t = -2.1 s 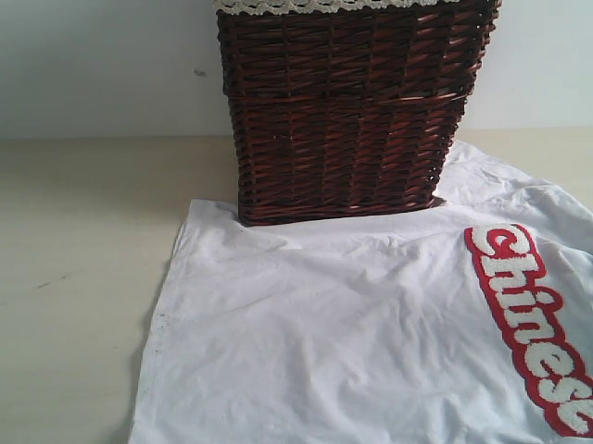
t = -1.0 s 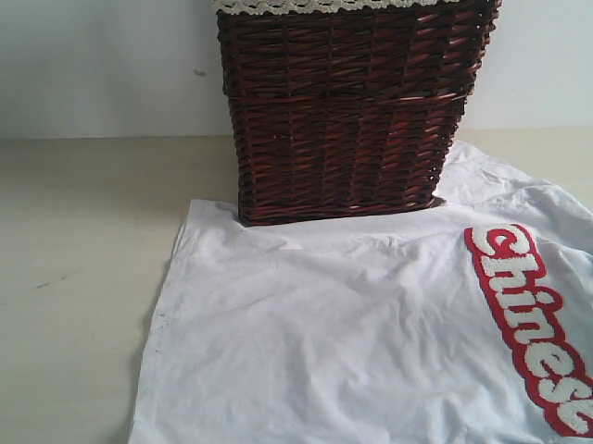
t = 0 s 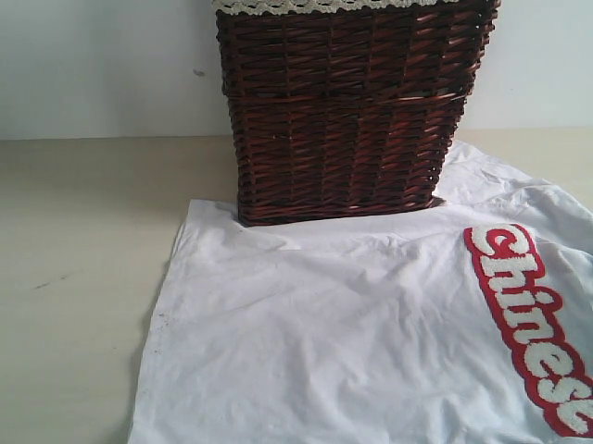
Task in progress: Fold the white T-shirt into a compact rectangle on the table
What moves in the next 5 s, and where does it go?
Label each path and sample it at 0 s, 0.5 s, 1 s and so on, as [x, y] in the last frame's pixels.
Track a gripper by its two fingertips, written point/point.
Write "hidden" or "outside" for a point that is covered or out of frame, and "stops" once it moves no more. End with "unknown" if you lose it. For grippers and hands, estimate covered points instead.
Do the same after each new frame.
robot's left gripper: outside outside/[8, 91] [23, 254]/[30, 329] [21, 227]/[38, 276] [90, 271]/[90, 274] [141, 312]/[120, 382] [183, 252]/[181, 319] [192, 245]/[194, 312] [189, 277]/[183, 351] [176, 280]/[149, 360] [186, 298]/[161, 379]

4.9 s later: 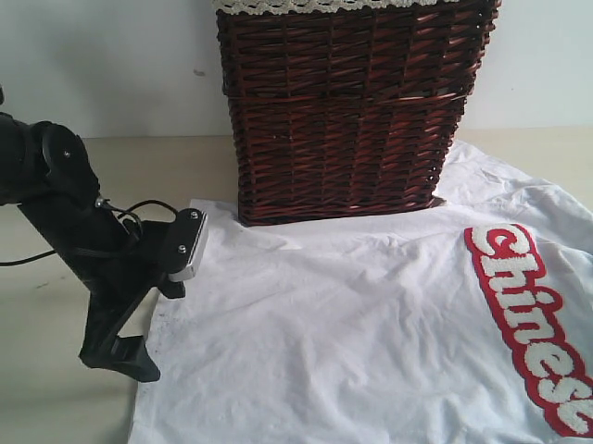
robot's left gripper: [183, 300]/[156, 381] [196, 313]/[170, 395] [194, 310]/[172, 392] [196, 322]/[167, 406] [184, 347]/[171, 383] [178, 358]/[177, 362] stops

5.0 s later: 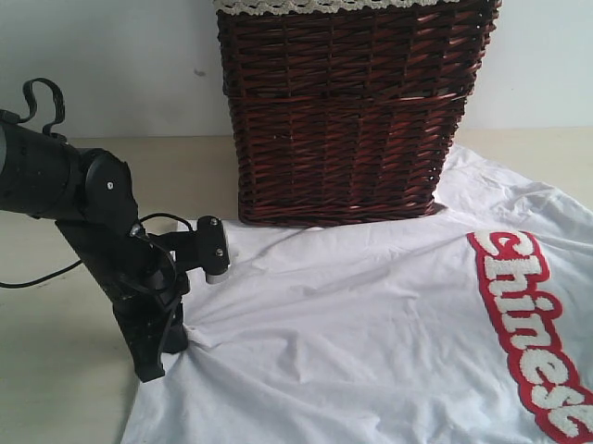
white T-shirt with red lettering: [383, 327] [385, 329] [386, 331] [381, 325] [381, 253] [349, 164] [326, 219] [273, 349] [259, 403] [259, 422] [257, 413]
robot's left gripper: [177, 357]/[178, 361] [177, 357]/[178, 361] [179, 347]/[180, 350] [163, 289]/[164, 293] [80, 190]/[82, 195] outside outside outside outside outside outside

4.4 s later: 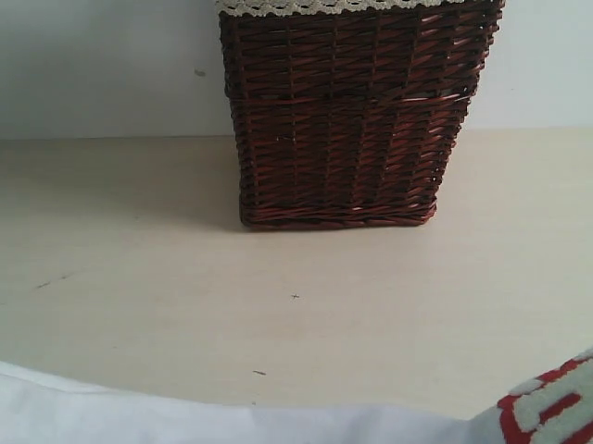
white T-shirt with red lettering: [259, 424] [258, 415] [256, 406] [280, 397] [298, 384] [321, 374] [363, 339] [384, 312] [384, 308] stops
robot's left gripper: outside outside outside [11, 318]/[14, 322] [48, 288]/[52, 291] [87, 288]/[91, 291] [132, 247]/[135, 250] [149, 242]/[152, 245] [132, 211]/[183, 264] [102, 80]/[175, 148] outside

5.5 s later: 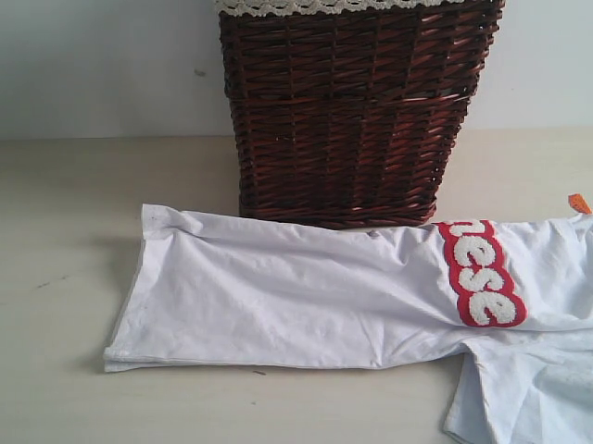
white T-shirt with red lettering: [382, 307] [382, 307] [382, 307] [382, 307] [382, 307] [368, 313] [355, 341] [358, 341] [366, 333] [372, 326] [368, 331]
robot's right gripper: outside outside outside [524, 294]/[525, 294] [422, 304]/[422, 304] [390, 332]/[390, 332] [404, 401]/[404, 401] [316, 245]/[317, 241] [332, 287]/[334, 283] [285, 259]/[286, 255] [249, 334]/[251, 330]

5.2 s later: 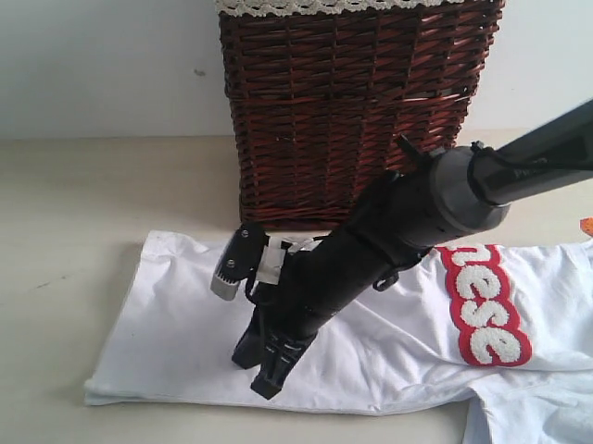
white T-shirt with red lettering: [366, 333] [361, 334] [350, 338] [335, 355] [335, 355] [335, 355] [335, 347] [338, 337] [338, 337] [336, 333] [332, 350]
robot's right gripper: [237, 359]/[238, 356] [211, 362]/[212, 360] [222, 355]/[223, 353] [212, 382]/[212, 381] [388, 127]/[389, 126] [435, 278]/[435, 277] [403, 265]/[403, 264] [397, 217]/[403, 210] outside/[489, 409] [478, 411]/[478, 405] outside

